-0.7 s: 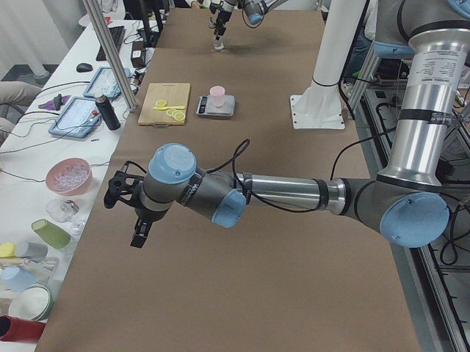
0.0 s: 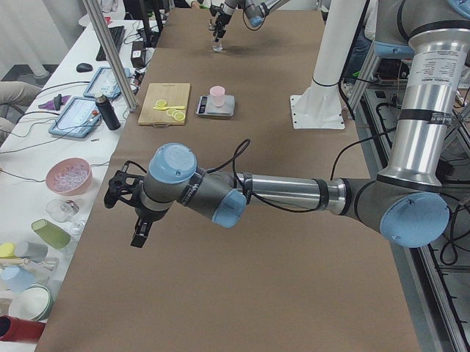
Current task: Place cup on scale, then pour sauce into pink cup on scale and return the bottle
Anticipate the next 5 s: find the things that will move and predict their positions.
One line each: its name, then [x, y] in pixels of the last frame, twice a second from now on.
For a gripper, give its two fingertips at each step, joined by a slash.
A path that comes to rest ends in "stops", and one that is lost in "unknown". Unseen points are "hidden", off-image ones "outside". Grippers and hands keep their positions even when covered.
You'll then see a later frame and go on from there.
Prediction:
robot's left gripper: [136, 241]/[146, 213] [136, 241]/[146, 213] [136, 241]/[146, 213] [136, 241]/[146, 212] [136, 240]/[146, 211] [136, 240]/[145, 211] [136, 238]/[146, 210] [137, 239]/[147, 210] [139, 239]/[149, 210] [143, 242]/[152, 213] [147, 245]/[154, 215]
robot's right gripper: [216, 43]/[214, 37] [216, 43]/[214, 38] [216, 43]/[214, 38] [217, 43]/[214, 36] [219, 43]/[215, 35] [222, 41]/[219, 34] [229, 38]/[225, 31] [237, 27]/[233, 21] [236, 15]/[234, 11] [225, 6]/[224, 1] [218, 5]/outside

